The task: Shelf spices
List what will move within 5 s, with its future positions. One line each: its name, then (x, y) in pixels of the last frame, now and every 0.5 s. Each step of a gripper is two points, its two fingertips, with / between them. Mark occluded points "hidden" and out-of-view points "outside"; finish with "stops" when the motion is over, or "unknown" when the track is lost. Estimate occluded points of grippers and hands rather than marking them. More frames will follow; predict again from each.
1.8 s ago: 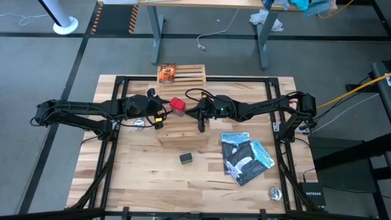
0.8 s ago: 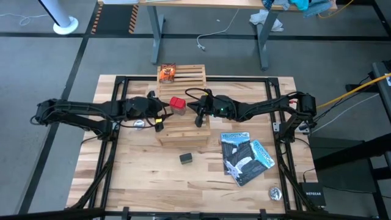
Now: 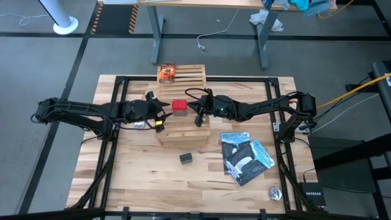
red-lidded spice jar: (180, 108) (180, 108) (180, 109) (183, 111) (185, 111) (188, 112) (185, 109) (182, 107) (171, 116) (164, 145) (172, 172)
robot's left gripper: (170, 105)/(173, 113) (172, 106)/(174, 114) (174, 105)/(175, 113) (177, 109)/(177, 117) (179, 108)/(180, 116) (184, 109)/(184, 117) (186, 111)/(186, 119) (185, 109)/(185, 116) (167, 109)/(167, 116) (159, 144)/(157, 151) (169, 169)/(167, 176)

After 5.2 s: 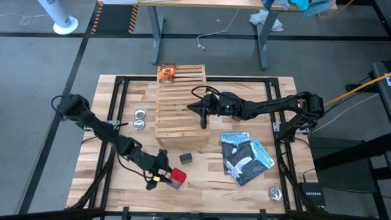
red-lidded spice jar: (177, 178) (184, 173) (189, 168) (191, 176) (192, 181) (193, 177) (195, 174) (197, 172) (198, 170) stops
robot's left gripper: (174, 174)/(172, 181) (180, 169)/(180, 176) (187, 164)/(187, 170) (187, 171)/(186, 178) (191, 180)/(190, 187) (191, 174)/(190, 181) (193, 170)/(193, 177) (194, 168)/(194, 177) (196, 164)/(197, 174) (195, 165)/(197, 176) (192, 165)/(195, 181)
robot's right gripper: (187, 107)/(187, 106) (187, 116)/(187, 114) stops

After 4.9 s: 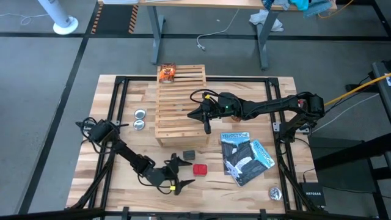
robot's left gripper: (193, 165)/(195, 180) (184, 158)/(191, 174) (177, 146)/(186, 159) (161, 124)/(174, 141) (142, 86)/(159, 97) (123, 67)/(142, 74) (136, 65)/(152, 73) (142, 67)/(155, 76) (145, 69)/(156, 79) (148, 71)/(158, 81) (148, 75)/(159, 85)
robot's right gripper: (188, 116)/(188, 115) (188, 116)/(188, 115) (188, 117)/(188, 115) (187, 113)/(187, 112) (184, 94)/(185, 93) (188, 80)/(188, 79) (182, 80)/(182, 79) (175, 74)/(175, 73) (177, 71)/(178, 70) (177, 74)/(178, 73) (175, 80)/(175, 79)

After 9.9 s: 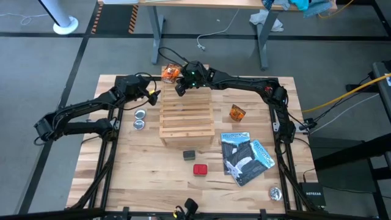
robot's left gripper: (152, 81)/(162, 91) (154, 83)/(164, 93) (160, 87)/(168, 98) (150, 78)/(161, 88) (148, 77)/(160, 87) (148, 78)/(161, 86) (148, 80)/(160, 88) (146, 77)/(158, 81) (149, 74)/(160, 76) (160, 77)/(167, 76) (162, 75)/(167, 73)

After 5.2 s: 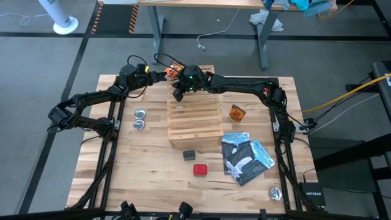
orange spice container: (175, 70) (175, 70) (175, 71) (175, 71) (175, 70) (173, 71) (171, 72) (169, 74) (167, 77) (167, 78) (166, 80)
robot's left gripper: (163, 75)/(167, 73) (164, 75)/(166, 74) (166, 75)/(167, 75) (166, 75)/(167, 75) (166, 75)/(166, 75) (166, 75)/(166, 75) (167, 77)/(167, 77) (168, 79)/(169, 80) (169, 85)/(170, 85) (169, 88)/(170, 88) (169, 91)/(170, 90)
robot's right gripper: (173, 85)/(174, 84) (173, 85)/(174, 84) (173, 85)/(173, 84) (173, 83)/(174, 82) (181, 71)/(182, 70) (180, 73)/(181, 72) (176, 75)/(176, 74) (175, 77)/(175, 76) stops

